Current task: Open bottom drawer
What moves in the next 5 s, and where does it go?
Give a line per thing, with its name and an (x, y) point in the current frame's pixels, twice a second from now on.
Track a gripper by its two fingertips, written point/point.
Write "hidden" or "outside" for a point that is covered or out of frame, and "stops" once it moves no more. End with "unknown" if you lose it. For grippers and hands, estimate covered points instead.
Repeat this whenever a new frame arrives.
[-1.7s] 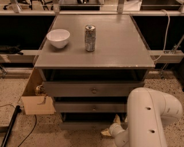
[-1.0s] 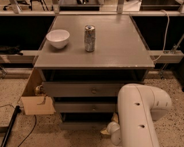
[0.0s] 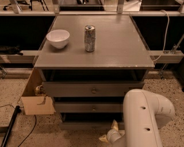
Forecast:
robot gripper: (99, 138)/(114, 120) (99, 135)/(113, 116) (100, 132)/(114, 114) (101, 132)/(115, 116) (101, 131)/(114, 115) (101, 131)/(114, 115) (101, 130)/(113, 114) (101, 130)/(112, 114) (102, 131)/(114, 115) (103, 132)/(115, 117) (103, 134)/(114, 119)

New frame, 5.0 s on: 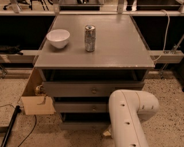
gray drawer with metal knob: (94, 122) (94, 122) (94, 122) (94, 122) (94, 123) (94, 124) (94, 124) (94, 125) stops
robot gripper: (103, 134)/(114, 119) (105, 129)/(111, 123) (106, 128)/(110, 124) (106, 129)/(110, 125) (106, 130)/(112, 125) (107, 132)/(113, 125) (107, 133)/(114, 123) (107, 134)/(114, 124) (107, 136)/(114, 125) stops

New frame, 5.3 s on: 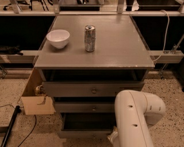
robot gripper: (108, 137)/(114, 126) (105, 140)/(115, 126) (104, 142)/(117, 125) (104, 143)/(118, 123) (104, 142)/(118, 122) (102, 141)/(115, 120) (101, 139)/(112, 117) (100, 137)/(109, 116) (101, 132)/(107, 119) (103, 128)/(106, 122) (105, 124)/(107, 121)

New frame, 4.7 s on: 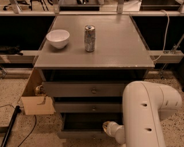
gray drawer with metal knob: (94, 127) (94, 127) (94, 127) (94, 127) (94, 127) (94, 127) (94, 128) (94, 128) (94, 129) (94, 130) (94, 131)
robot gripper: (103, 126)/(105, 123) (106, 123)/(108, 120) (108, 119)/(110, 116) (109, 122)/(111, 119) (109, 125)/(111, 122) (110, 127)/(112, 124) (110, 128)/(112, 124) (110, 128)/(113, 124) (110, 130)/(114, 123) (109, 133)/(114, 121) (108, 135)/(115, 120)

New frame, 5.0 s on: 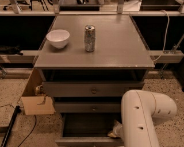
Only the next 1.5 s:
robot gripper: (108, 135)/(115, 120) (112, 135)/(115, 128) (113, 135)/(115, 131) (110, 140)/(118, 126)

